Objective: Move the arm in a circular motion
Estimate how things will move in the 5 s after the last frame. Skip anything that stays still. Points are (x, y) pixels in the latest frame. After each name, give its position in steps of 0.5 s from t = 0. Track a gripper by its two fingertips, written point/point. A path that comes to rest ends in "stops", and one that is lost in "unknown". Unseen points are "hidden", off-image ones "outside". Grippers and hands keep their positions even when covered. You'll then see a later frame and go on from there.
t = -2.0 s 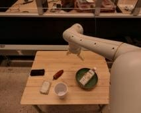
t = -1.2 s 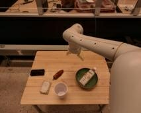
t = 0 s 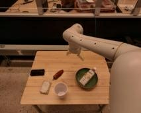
robot's right gripper: (82, 59)/(68, 55) (82, 59)/(68, 55) (77, 60)/(63, 55) (73, 63)/(58, 59) (82, 71)/(64, 69) (98, 68)/(80, 63) (104, 58)/(89, 51) (97, 49)/(84, 41) (88, 48)/(76, 42) (75, 56)/(62, 51) (72, 59)/(57, 57)

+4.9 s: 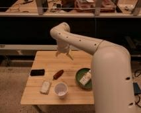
robot's right gripper: (72, 59)/(57, 56) (79, 69)/(62, 68) (102, 70)/(84, 63) (111, 61)/(96, 52) (91, 52)/(80, 45) (70, 57)/(58, 51) (69, 65)/(54, 62) (79, 79)/(60, 72) (105, 78)/(89, 65) (117, 62)/(103, 50) (87, 54)/(76, 47)

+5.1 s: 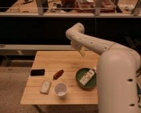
robot's right gripper: (84, 55)/(73, 47) (66, 60)/(54, 55) (67, 67)/(52, 66) (86, 77)/(68, 74) (102, 67)/(86, 60) (97, 54)/(85, 47) (80, 53)/(69, 46) (70, 55)/(56, 52) (68, 58)/(52, 57) (88, 74)/(69, 72) (111, 71)/(91, 65)

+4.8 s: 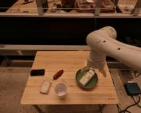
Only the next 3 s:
robot's right gripper: (103, 75)/(83, 71) (109, 58)/(93, 51) (96, 49)/(83, 42) (79, 52)/(66, 46) (68, 60)/(53, 57) (74, 72)/(55, 73) (101, 69)/(82, 66)

